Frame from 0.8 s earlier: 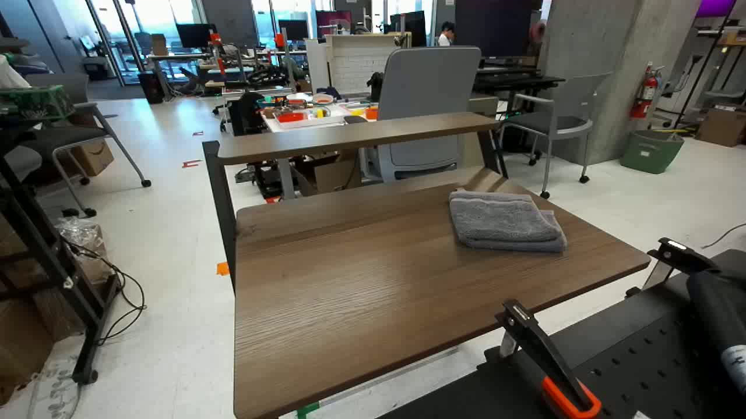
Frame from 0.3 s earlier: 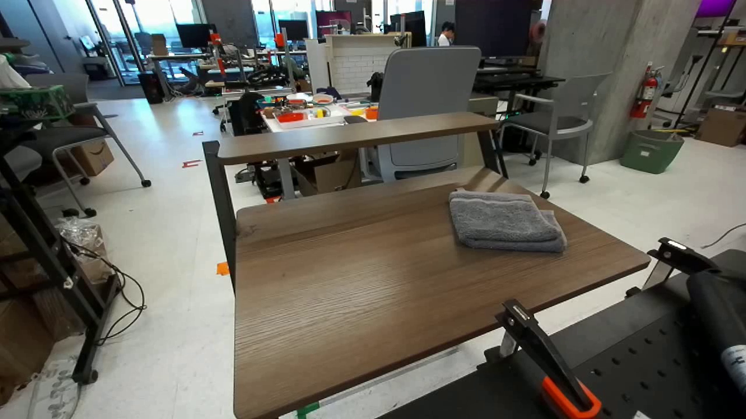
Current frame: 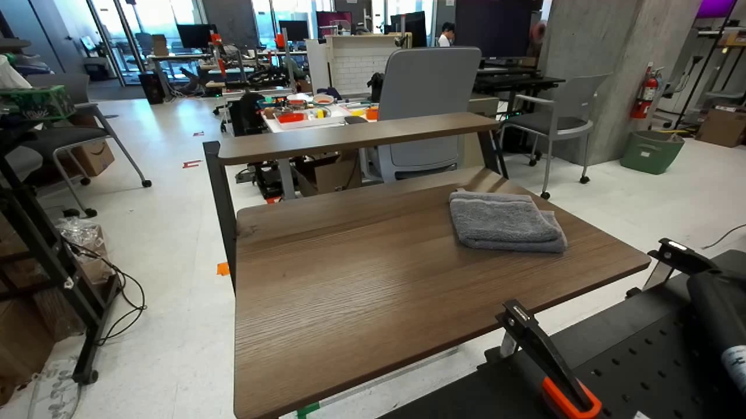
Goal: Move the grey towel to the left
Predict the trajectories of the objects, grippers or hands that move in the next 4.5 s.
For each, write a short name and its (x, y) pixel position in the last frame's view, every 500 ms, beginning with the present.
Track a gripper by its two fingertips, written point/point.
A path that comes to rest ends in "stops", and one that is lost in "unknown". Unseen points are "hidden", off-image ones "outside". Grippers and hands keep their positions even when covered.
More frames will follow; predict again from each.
grey towel: (506, 221) (506, 221) (506, 221) (506, 221) (506, 221) (506, 221) (481, 219) (455, 218) (420, 226) (386, 235)
gripper: outside (635, 83)/(549, 77) (656, 137)/(579, 127) (608, 156)/(546, 143) (571, 185)/(519, 167) (556, 218)/(508, 200) (532, 235)/(488, 218) (484, 232)/(442, 218) (436, 239)/(395, 228) (418, 242)/(375, 233)

